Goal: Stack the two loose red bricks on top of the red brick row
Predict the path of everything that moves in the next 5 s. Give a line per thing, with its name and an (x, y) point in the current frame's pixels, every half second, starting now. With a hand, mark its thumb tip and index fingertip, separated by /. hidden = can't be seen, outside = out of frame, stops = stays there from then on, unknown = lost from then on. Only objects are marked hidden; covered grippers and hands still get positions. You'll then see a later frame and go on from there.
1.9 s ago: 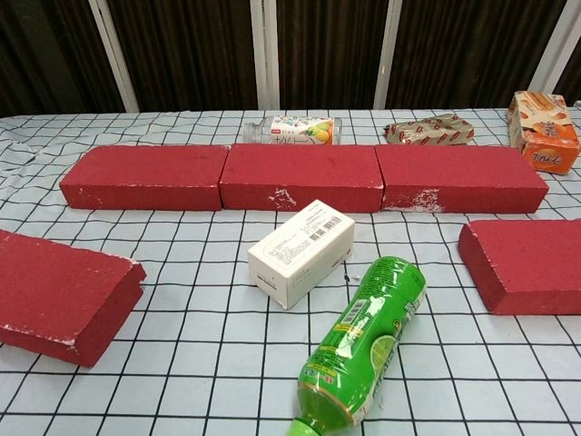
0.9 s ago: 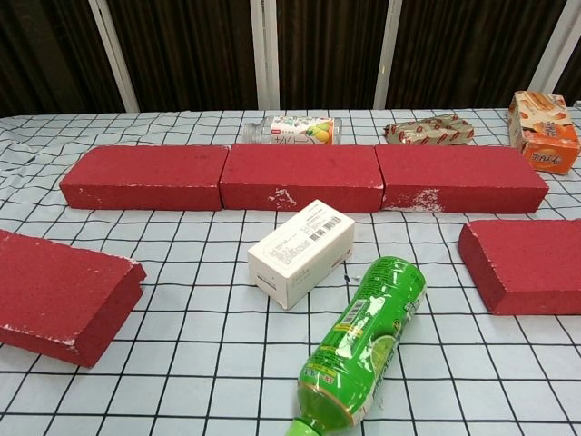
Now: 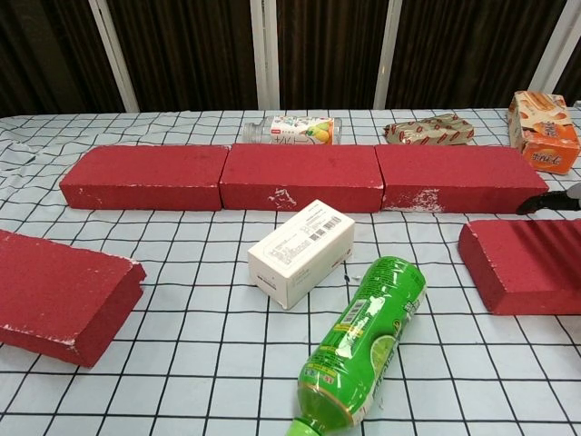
red brick: (579, 263) (579, 263) (579, 261) (578, 262) (569, 248) (542, 180) (481, 115) (410, 121) (384, 138) (383, 145) (377, 149)
right robot hand: (579, 283)/(517, 213) (579, 291)/(511, 216) (579, 291)/(521, 216) (579, 292)/(521, 220) (577, 278)/(512, 207) (560, 206)/(495, 140) (482, 135)/(445, 82) (401, 137)/(383, 91) (376, 154)/(359, 111) (375, 160)/(357, 118) (369, 164)/(352, 121)

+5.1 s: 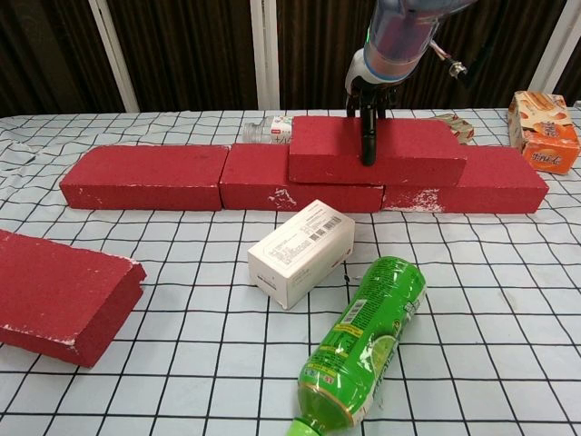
red brick: (376, 150) (373, 151) (372, 150) (373, 149) (370, 148) (366, 145) (365, 142) (368, 146) stops
right robot hand: (368, 164)/(350, 122) (365, 166)/(348, 123) (364, 165)/(347, 122) (365, 164)/(347, 122) (363, 163)/(345, 120) (359, 159)/(342, 118) (359, 155)/(340, 114) (361, 159)/(343, 118) stops

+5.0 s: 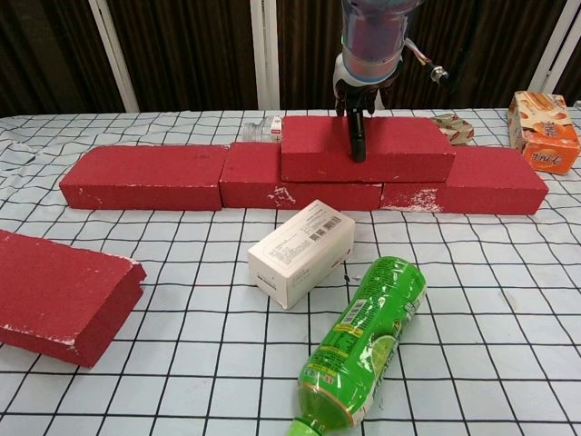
right robot hand: (359, 162)/(340, 120) (355, 159)/(340, 117) (356, 148)/(341, 106) (405, 99)/(382, 43) outside outside outside outside outside outside outside
left robot hand: outside outside outside outside outside outside (0, 254)/(48, 182) (0, 283)/(68, 209) (0, 293)/(80, 216) (0, 302)/(66, 224) (0, 307)/(58, 226)

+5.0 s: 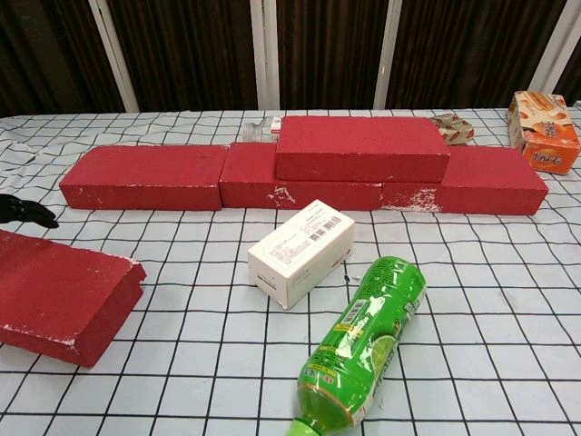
red brick: (18, 291) (20, 289) (23, 286) (25, 284) (40, 211) (89, 97) (137, 112) (154, 124) (165, 129) (180, 137) (190, 140)
left robot hand: (0, 307)/(58, 226) (0, 311)/(65, 229) (0, 311)/(72, 233) (0, 311)/(74, 235) (0, 236)/(80, 166) (40, 122)/(109, 56) (105, 132)/(154, 74) (126, 141)/(171, 89) (139, 145)/(181, 96) (155, 152)/(197, 104) (165, 155)/(206, 107)

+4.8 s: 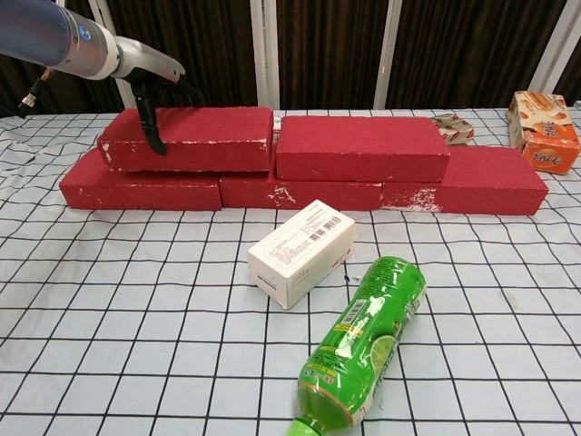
red brick: (188, 139) (192, 141) (195, 143) (192, 144) (195, 144) stops
left robot hand: (163, 154)/(204, 106) (168, 156)/(209, 109) (172, 158)/(213, 111) (170, 158)/(211, 111) (173, 159)/(213, 112) (172, 160)/(212, 112) (172, 160)/(212, 113) (174, 160)/(214, 112) (173, 160)/(213, 111) (173, 158)/(214, 109) (138, 127)/(188, 58)

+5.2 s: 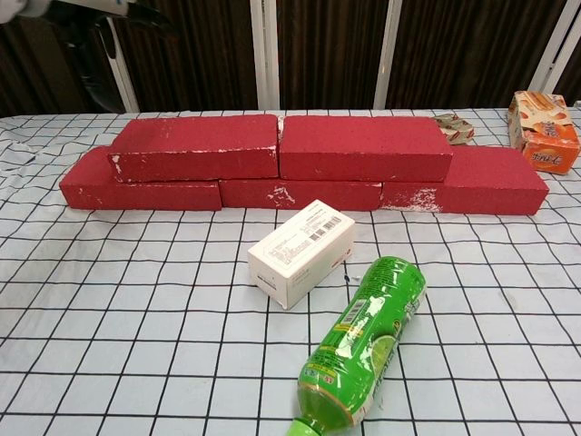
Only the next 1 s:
robot's left hand: (144, 69) outside outside

